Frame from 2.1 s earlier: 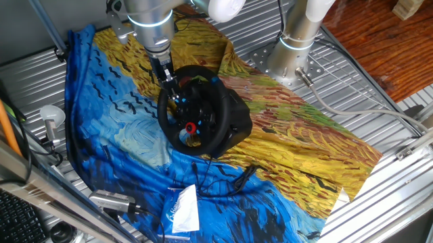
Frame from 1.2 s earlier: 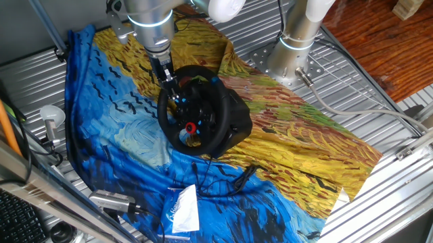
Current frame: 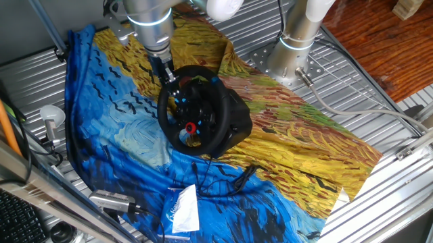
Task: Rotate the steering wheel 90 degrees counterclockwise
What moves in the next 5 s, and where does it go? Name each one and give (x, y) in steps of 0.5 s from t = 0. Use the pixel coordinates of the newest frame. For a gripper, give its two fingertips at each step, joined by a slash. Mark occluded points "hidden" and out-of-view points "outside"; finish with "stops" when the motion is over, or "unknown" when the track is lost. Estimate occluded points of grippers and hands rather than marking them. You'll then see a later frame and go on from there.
gripper: (173, 95)/(162, 80) (170, 91)/(164, 86) (165, 88)/(165, 88) (153, 96)/(153, 96) (156, 102)/(156, 102) (166, 102)/(166, 102) (171, 99)/(171, 99) stops

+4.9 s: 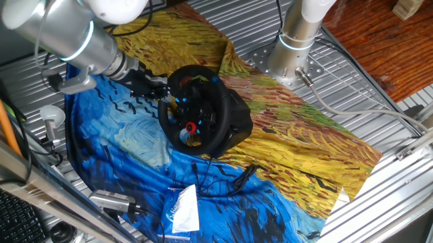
gripper: (169, 99)/(169, 99) (170, 99)/(170, 99) (185, 90)/(182, 92) (202, 82)/(192, 88) (215, 77)/(199, 87) (219, 77)/(203, 87) (218, 78)/(208, 86) (218, 78)/(207, 86) (219, 77)/(205, 87) stops

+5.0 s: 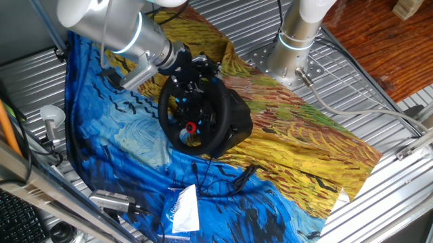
gripper: (220, 77)/(204, 88) (220, 77)/(204, 88) (219, 77)/(204, 88) (220, 76)/(206, 88) (221, 76)/(207, 88) (225, 75)/(211, 87) (230, 75)/(215, 87) (227, 79)/(217, 86) (225, 80)/(219, 85) (225, 79)/(219, 84) (223, 76)/(217, 82)

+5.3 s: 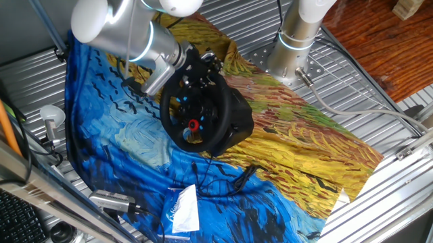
gripper: (221, 74)/(216, 80) (220, 73)/(215, 79) (219, 72)/(214, 78) (219, 71)/(213, 77) (217, 70)/(213, 76) (215, 68)/(211, 75) (213, 67)/(208, 74) (210, 65)/(206, 72) (207, 65)/(203, 72) stops

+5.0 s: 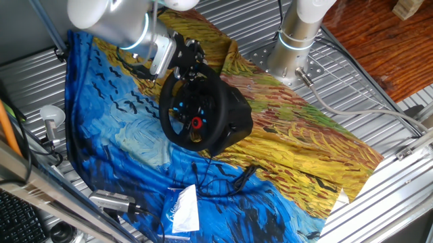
gripper: (204, 65)/(201, 73) (203, 65)/(200, 73) (201, 65)/(198, 73) (200, 65)/(197, 72) (199, 65)/(196, 72) (199, 65)/(196, 72) (198, 65)/(196, 72) (197, 65)/(195, 72) stops

